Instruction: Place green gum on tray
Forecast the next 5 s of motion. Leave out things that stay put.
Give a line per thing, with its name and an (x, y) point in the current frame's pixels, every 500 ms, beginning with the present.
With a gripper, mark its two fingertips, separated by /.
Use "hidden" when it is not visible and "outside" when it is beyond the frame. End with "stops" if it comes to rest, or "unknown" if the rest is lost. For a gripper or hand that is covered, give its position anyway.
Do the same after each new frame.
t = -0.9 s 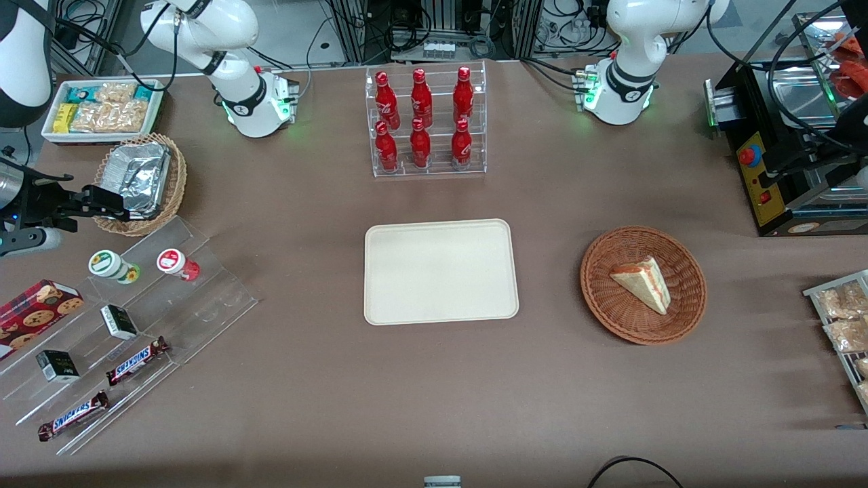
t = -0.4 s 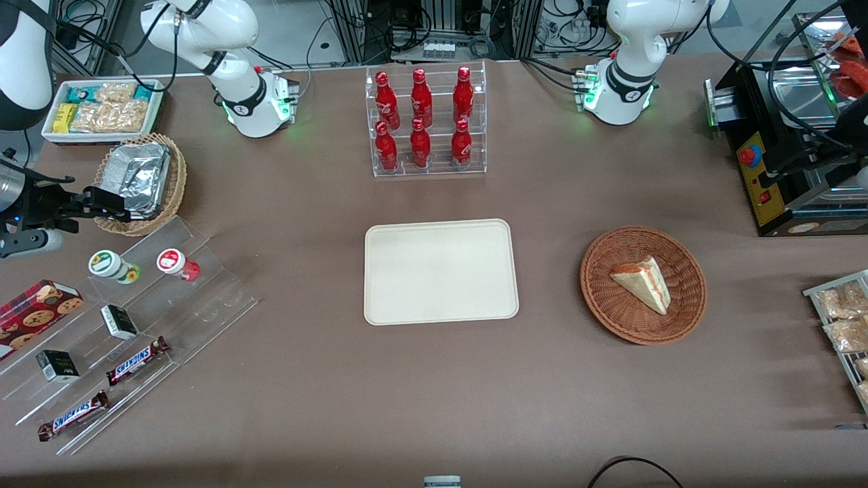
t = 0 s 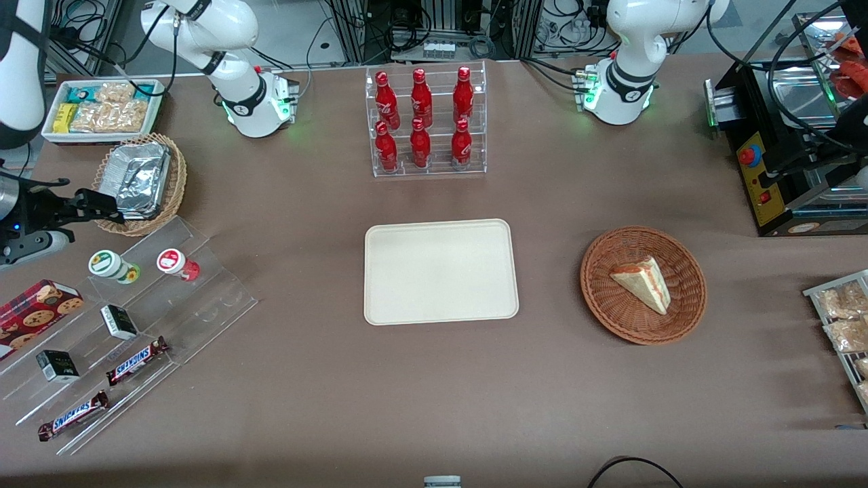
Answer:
green gum canister: (114, 267) (114, 267) (114, 267) (114, 267) (114, 267) (114, 267) (111, 267) (170, 265) (236, 262) hidden hidden
gripper: (75, 237)/(121, 220) (56, 258)/(97, 233) (69, 268)/(106, 241) (81, 274)/(117, 247) (84, 275)/(119, 248) (94, 272)/(118, 254) (93, 272)/(115, 255) (113, 271)/(136, 254) (209, 264)/(233, 250) (292, 263)/(316, 254) (363, 262)/(386, 256)

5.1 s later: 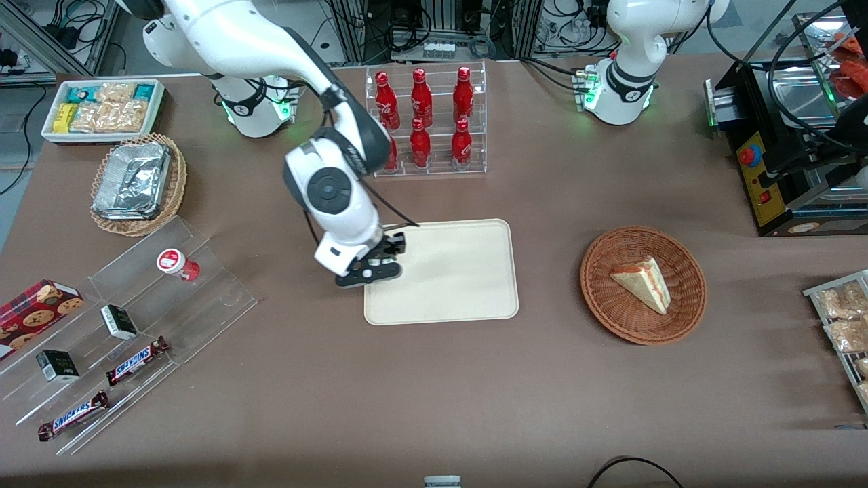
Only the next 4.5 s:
gripper: (370, 262)/(394, 257) (410, 261)/(433, 258) (417, 267)/(439, 265) (409, 269)/(445, 265) (407, 273)/(443, 268) (365, 268)/(405, 259) (298, 274)/(340, 262) (211, 274)/(256, 268) (131, 263)/(176, 261) unknown

